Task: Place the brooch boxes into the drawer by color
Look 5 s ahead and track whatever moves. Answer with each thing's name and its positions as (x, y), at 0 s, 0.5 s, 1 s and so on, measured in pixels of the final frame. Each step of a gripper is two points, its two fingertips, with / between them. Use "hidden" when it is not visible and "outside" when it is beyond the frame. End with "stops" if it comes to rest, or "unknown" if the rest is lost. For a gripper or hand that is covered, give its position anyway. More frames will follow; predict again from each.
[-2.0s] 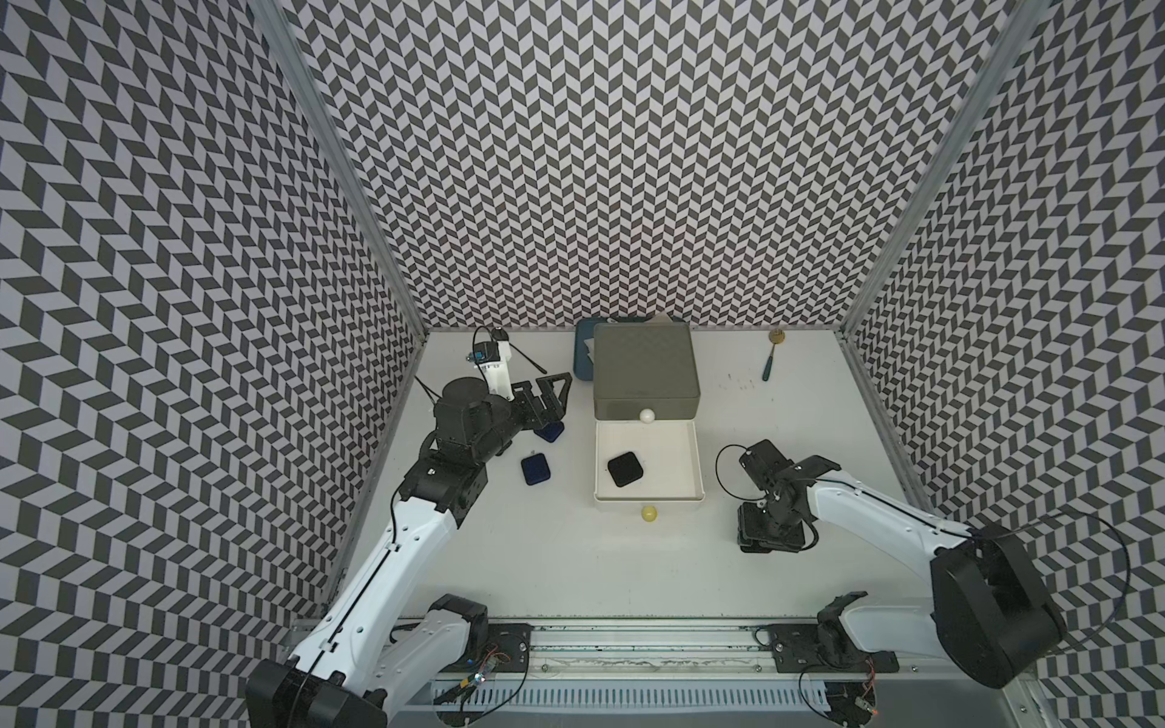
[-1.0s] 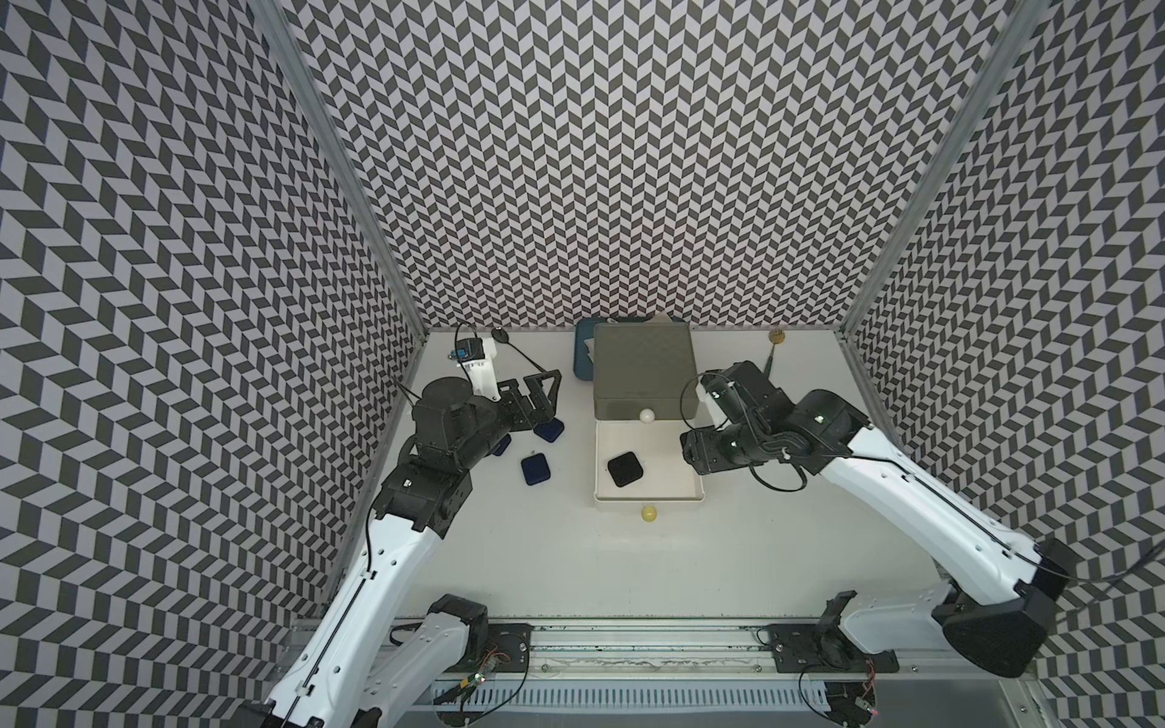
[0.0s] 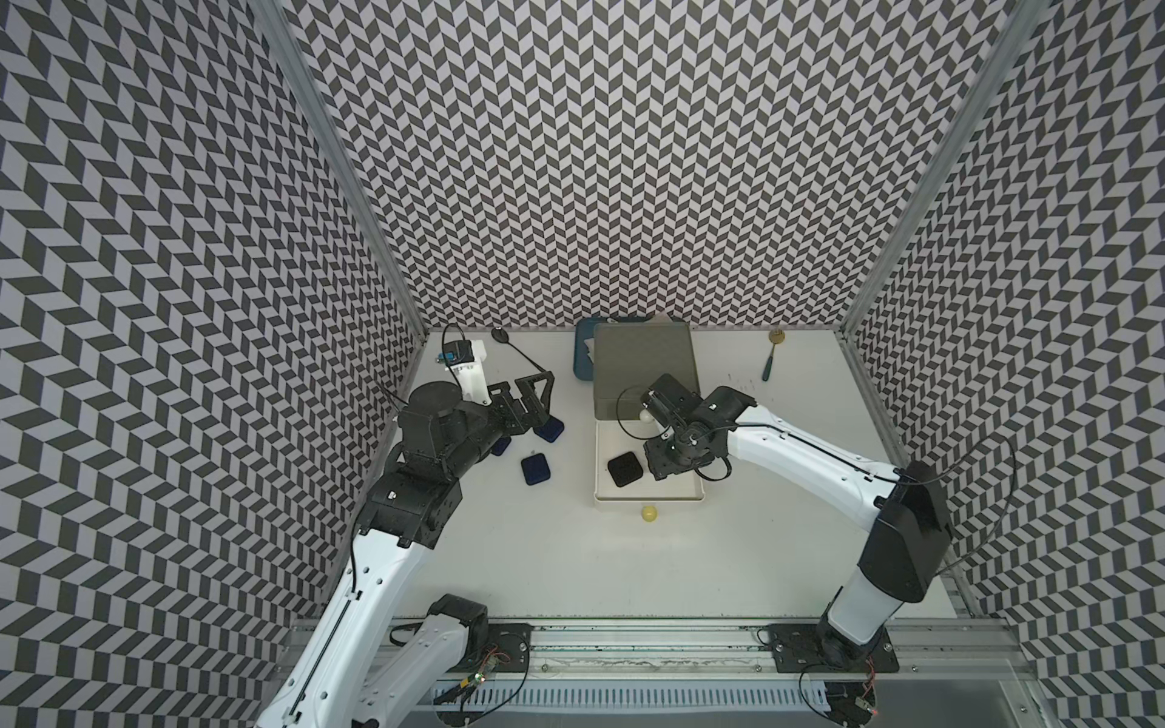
robot's left gripper: (509, 384)/(552, 376) (509, 385)/(552, 376) (507, 385)/(550, 376) (506, 386)/(550, 376) (506, 386)/(549, 377) (505, 387)/(548, 378) (504, 388)/(548, 378) (503, 388)/(547, 379) (499, 388)/(544, 379) (503, 394)/(548, 385) (512, 408)/(554, 399)
robot's right gripper: (653, 466)/(681, 458) (651, 471)/(679, 462) (650, 471)/(677, 462) (658, 455)/(686, 448) (663, 478)/(691, 470) (659, 477)/(686, 470) (656, 477)/(683, 470) (651, 474)/(684, 467) (647, 461)/(685, 453) (671, 457)/(710, 448) (653, 561)/(690, 548)

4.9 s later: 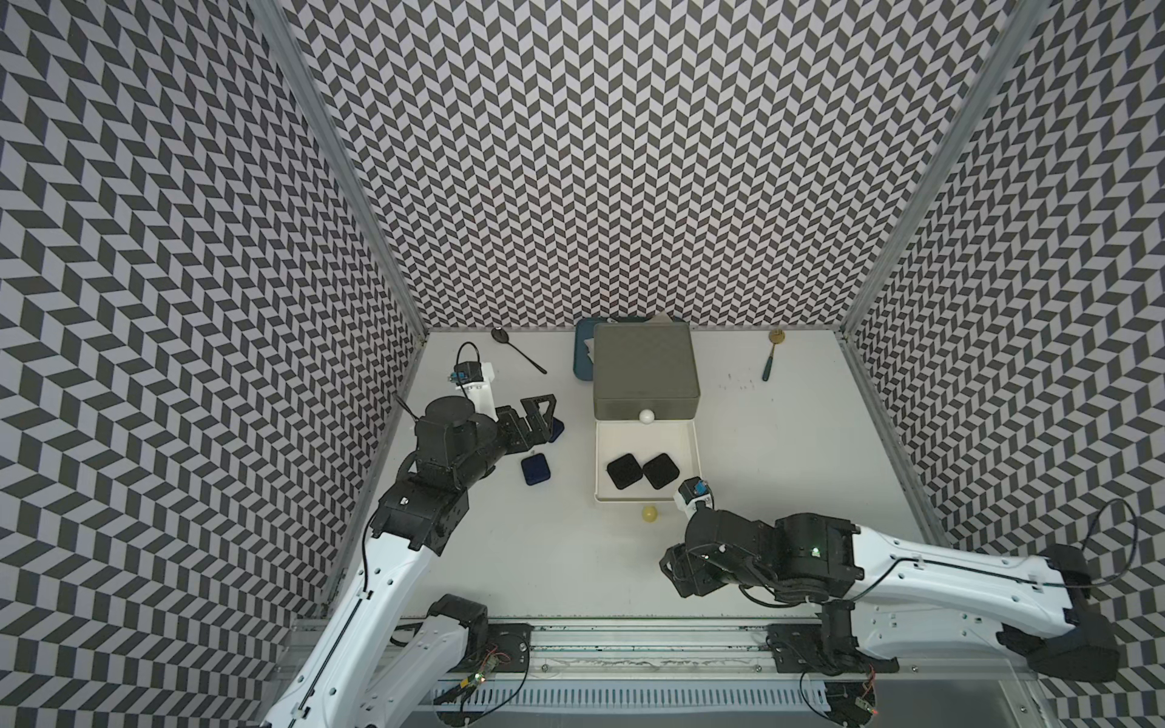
black brooch box: (661, 471) (661, 471) (661, 471) (661, 471) (661, 471) (660, 466) (659, 457) hidden hidden hidden (662, 427)
black brooch box: (624, 471) (624, 471) (624, 471) (624, 471) (624, 471) (623, 466) (625, 455) (625, 436) stops
white drawer with yellow knob: (648, 462) (648, 462) (648, 462) (648, 462) (648, 462) (648, 457) (648, 444) (647, 426) stops
robot's right gripper: (662, 564)/(699, 549) (650, 528)/(686, 524) (643, 529)/(677, 523) (640, 519)/(670, 514) (643, 518)/(657, 515) (644, 517)/(657, 514) (648, 496)/(661, 494) (646, 473)/(659, 471) (638, 457)/(651, 455) (640, 454)/(653, 452) (652, 455)/(664, 453)

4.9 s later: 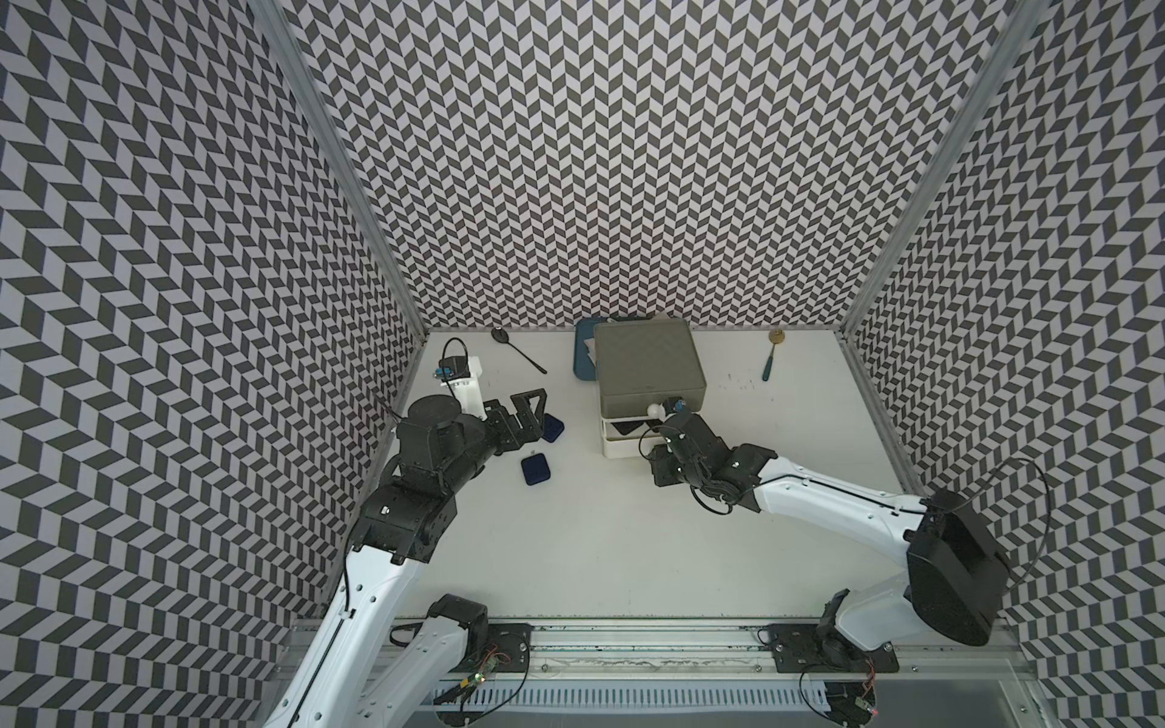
robot's right gripper: (650, 456)/(662, 454) (671, 446)/(673, 446) (681, 472)/(682, 472) (675, 479)/(676, 479) (659, 465)/(660, 465) (660, 457)/(662, 457) (661, 441)/(663, 441) (659, 437)/(660, 437) (666, 441)/(683, 435) (733, 427)/(734, 427) (706, 454)/(706, 454)

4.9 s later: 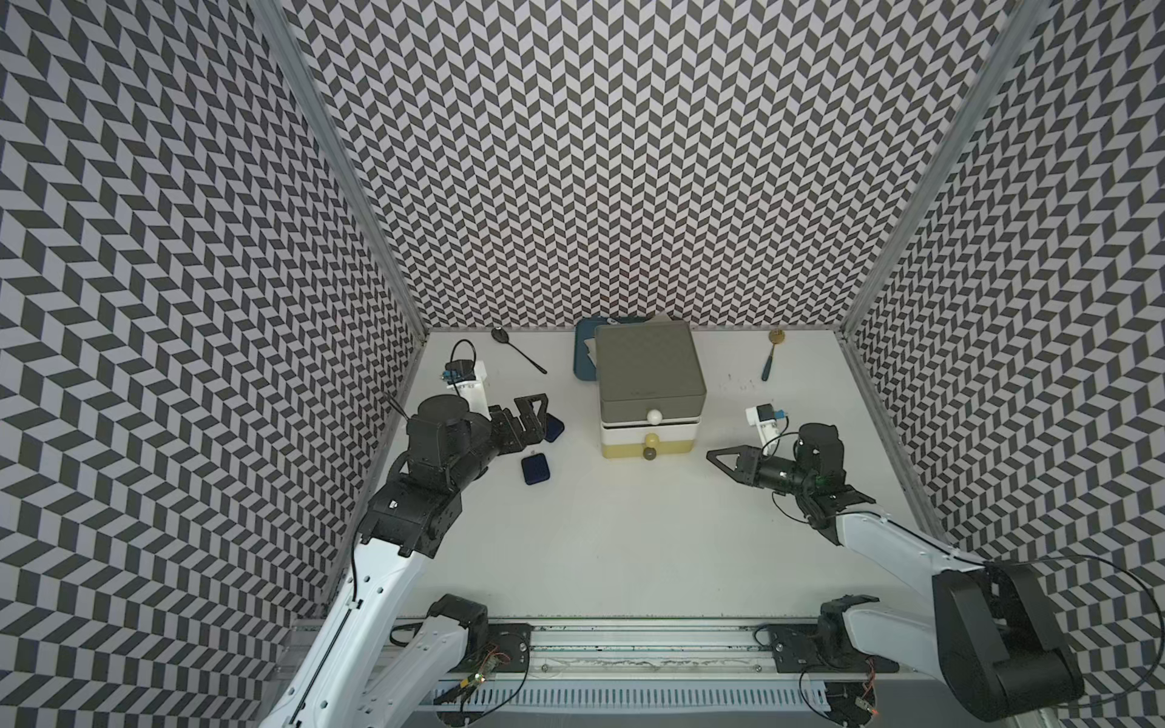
robot's left gripper: (500, 408)/(546, 398) (502, 408)/(547, 398) (503, 407)/(548, 396) (505, 406)/(549, 395) (505, 406)/(549, 395) (540, 483)/(576, 476) (576, 510)/(621, 513) (625, 483)/(671, 490) (625, 467)/(669, 470) (632, 460)/(670, 463) (636, 458)/(666, 459)
robot's right gripper: (707, 455)/(708, 455) (695, 449)/(695, 449) (686, 436)/(687, 436) (682, 434)/(684, 434) (678, 453)/(694, 454) (716, 423)/(739, 424) (739, 385)/(764, 391) (754, 382)/(783, 388) stops

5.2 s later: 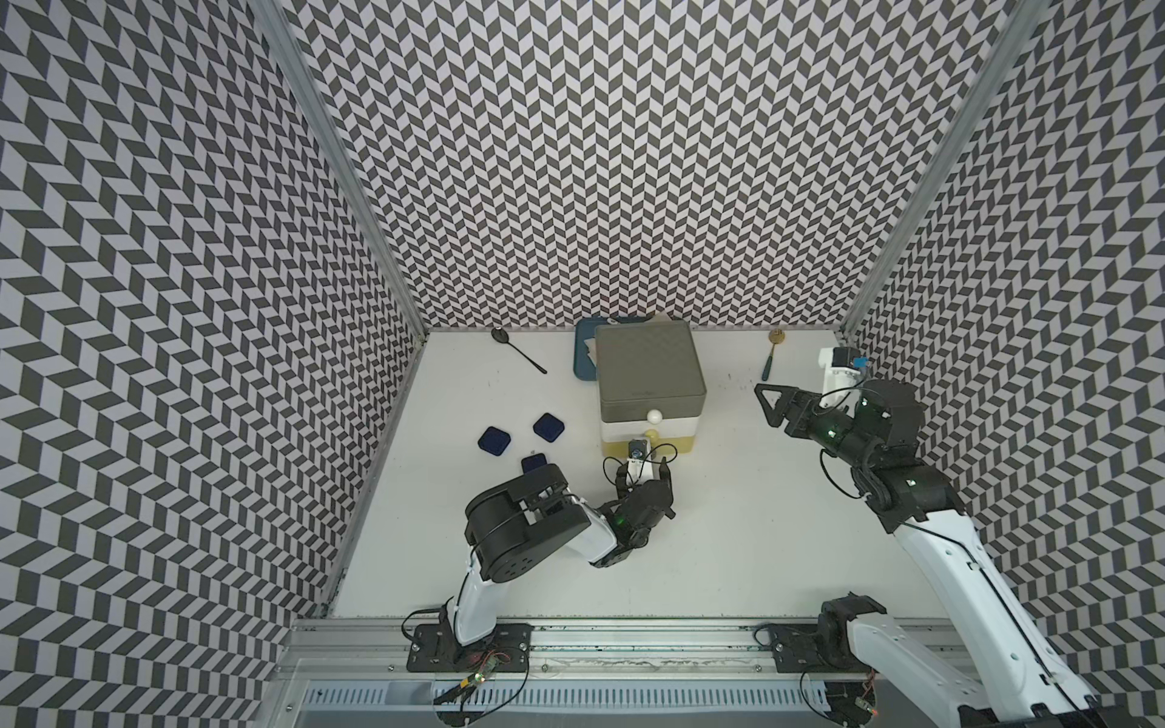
yellow drawer with grey knob: (648, 419) (648, 419) (648, 419) (648, 419) (648, 419) (648, 419) (648, 419) (648, 419) (648, 419) (648, 424) (650, 443)
robot's left gripper: (638, 458)/(666, 460) (645, 459)/(655, 459) (646, 463)/(653, 463) (641, 483)/(649, 484) (624, 468)/(658, 470) (629, 452)/(662, 454) (641, 451)/(670, 453) (644, 452)/(657, 452) (644, 452)/(657, 453) (646, 457)/(659, 457) (647, 472)/(660, 473)

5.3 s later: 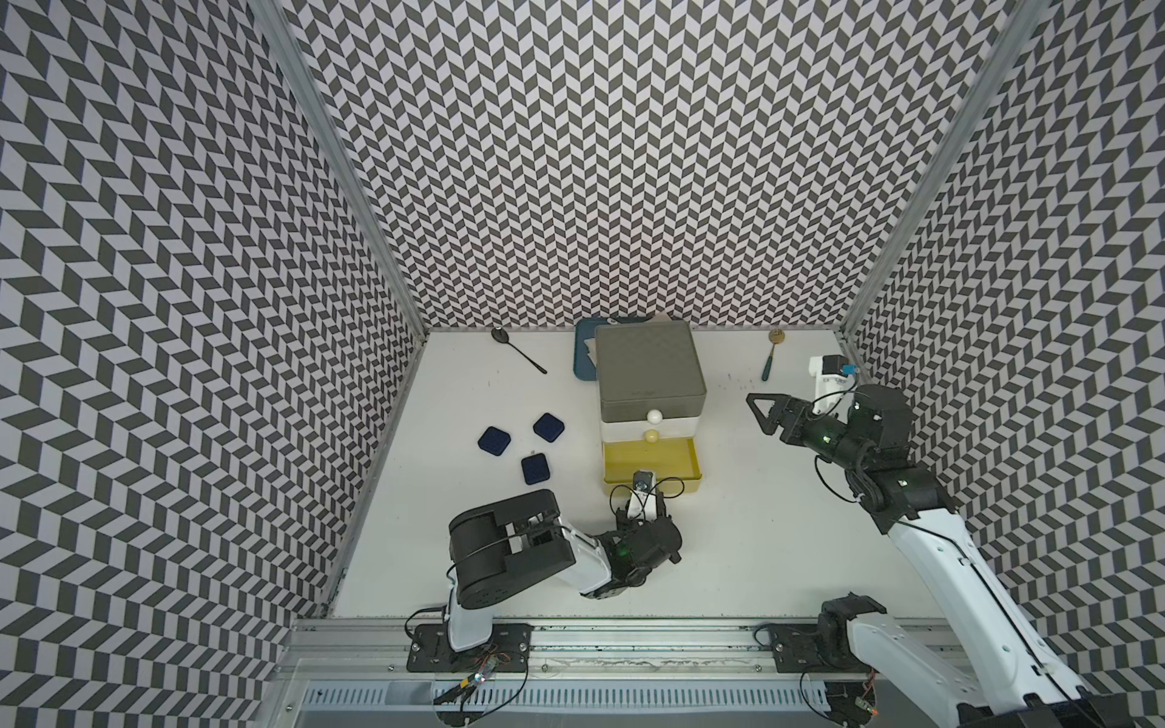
yellow drawer with grey knob: (652, 455) (655, 480) stops
robot's left gripper: (648, 494)/(662, 496) (654, 528)/(669, 531) (642, 533)/(675, 541) (636, 512)/(679, 519) (512, 420)/(561, 405) (429, 410)/(476, 381) (384, 421)/(420, 386) (401, 425)/(436, 393) (407, 421)/(442, 391) stops
robot's right gripper: (748, 397)/(776, 404) (748, 396)/(774, 404) (748, 395)/(773, 402) (750, 395)/(777, 401) (692, 408)/(728, 400) (576, 429)/(619, 407) (517, 449)/(559, 426) (514, 475)/(549, 453) stops

